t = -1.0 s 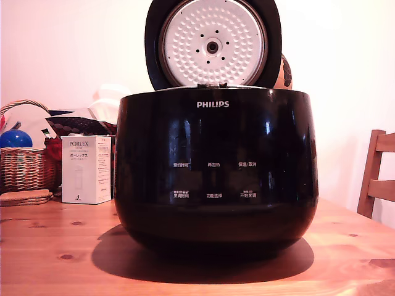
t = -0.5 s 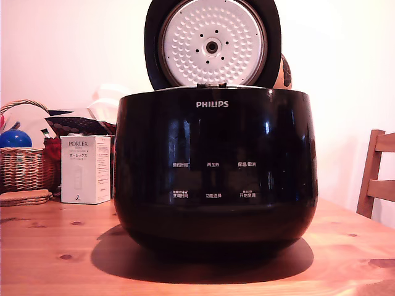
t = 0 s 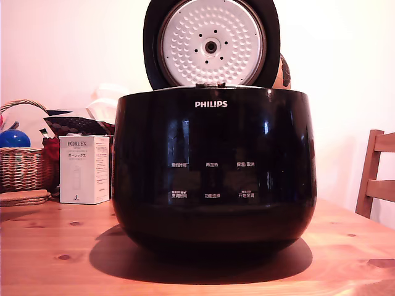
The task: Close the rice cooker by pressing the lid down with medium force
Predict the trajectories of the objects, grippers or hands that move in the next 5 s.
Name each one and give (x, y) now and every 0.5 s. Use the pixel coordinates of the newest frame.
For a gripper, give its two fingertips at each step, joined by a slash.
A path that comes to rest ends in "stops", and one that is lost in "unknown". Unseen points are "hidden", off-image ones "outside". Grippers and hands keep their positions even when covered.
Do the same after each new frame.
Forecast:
black rice cooker lid: (212, 41) (209, 41) (207, 40) (207, 40) (209, 39) (211, 39) (213, 44) (214, 47) (217, 52) (218, 58) (219, 60)
black robot gripper: outside outside (185, 22)/(181, 18) (201, 18)/(197, 15) (206, 20)/(202, 17) (209, 13)/(206, 10) (211, 9)/(208, 6) (203, 18)/(199, 16) (189, 28)/(185, 26) (179, 37)/(175, 37) (183, 38)/(178, 38)

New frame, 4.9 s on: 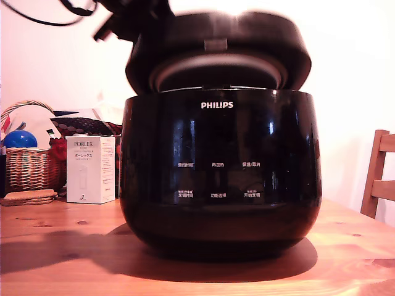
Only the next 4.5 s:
black rice cooker lid: (218, 60) (219, 63) (219, 68) (219, 71) stops
black robot gripper: (181, 38)/(177, 38) (187, 39)/(182, 39) (190, 48)/(185, 49) (185, 56)/(180, 57) (185, 57)/(181, 58) (193, 57)/(188, 57) (193, 58)/(188, 59) (170, 49)/(165, 50) (130, 32)/(126, 34) (107, 22)/(102, 24)

